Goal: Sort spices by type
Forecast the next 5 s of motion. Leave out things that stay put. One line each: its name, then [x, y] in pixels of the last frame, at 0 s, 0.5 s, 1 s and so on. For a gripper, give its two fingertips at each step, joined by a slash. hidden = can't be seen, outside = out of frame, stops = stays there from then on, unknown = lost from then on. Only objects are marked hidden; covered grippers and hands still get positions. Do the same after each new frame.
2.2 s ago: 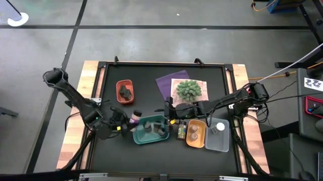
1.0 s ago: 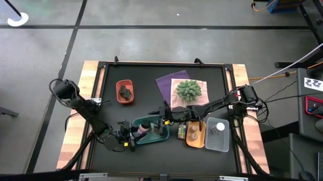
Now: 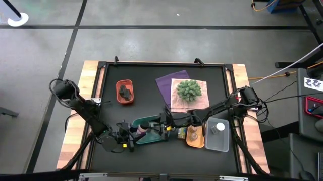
robot's left gripper: [144, 129]/[146, 134] [144, 129]/[146, 134] [144, 130]/[146, 136] [145, 128]/[147, 134] [145, 127]/[147, 133] [146, 126]/[147, 132] [146, 124]/[148, 131] stops

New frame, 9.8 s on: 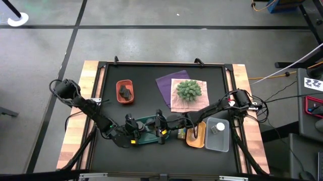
robot's left gripper: [145, 124]/[147, 130] [145, 124]/[147, 130] [145, 124]/[147, 130] [146, 125]/[148, 131] [145, 123]/[148, 133] [146, 123]/[148, 133] [146, 124]/[148, 135] [145, 121]/[148, 131] [140, 117]/[141, 128] [137, 114]/[139, 125] [137, 112]/[139, 122]

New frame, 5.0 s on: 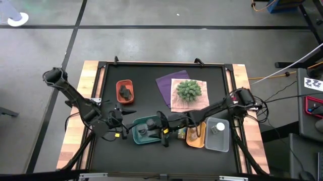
robot's right gripper: [148, 136]/[147, 130] [162, 123]/[164, 118] [177, 124]/[181, 122] [181, 125]/[186, 124] [181, 126]/[186, 124] [180, 126]/[186, 125] [180, 127]/[185, 125] stops

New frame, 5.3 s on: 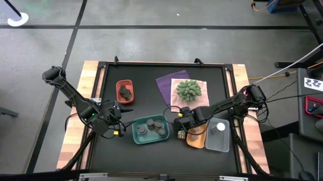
spice jar with yellow-green label: [182, 130] [182, 131] [182, 131] [182, 132] [182, 132] [182, 133] [181, 134] [180, 131] [174, 130] [164, 126] [153, 131]
robot's right gripper: [178, 126]/[186, 124] [179, 126]/[186, 124] [177, 128]/[185, 126] [178, 131]/[185, 128] [179, 131]/[185, 129] [179, 132]/[185, 130] [177, 133]/[183, 130] [176, 130]/[182, 127] [174, 125]/[179, 122] [163, 125]/[166, 119] [151, 134]/[153, 126]

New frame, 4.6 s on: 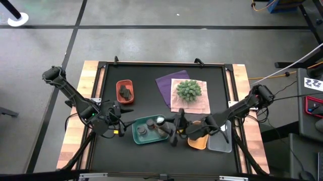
spice jar with yellow-green label: [161, 126] [151, 132] stops
robot's left gripper: [134, 110]/[137, 120] [137, 113]/[140, 123] [142, 115]/[145, 125] [144, 119]/[146, 128] [144, 119]/[147, 129] [145, 119]/[147, 129] [144, 119]/[146, 129] [144, 119]/[146, 129] [144, 120]/[146, 130] [140, 118]/[141, 130] [122, 96]/[122, 108]
robot's right gripper: [161, 126]/[164, 119] [150, 135]/[151, 127] [148, 137]/[150, 129] [149, 136]/[151, 129] [149, 135]/[151, 128] [148, 136]/[149, 128] [148, 136]/[149, 129] [149, 138]/[150, 130] [149, 139]/[150, 128] [150, 138]/[151, 126] [165, 120]/[168, 107]

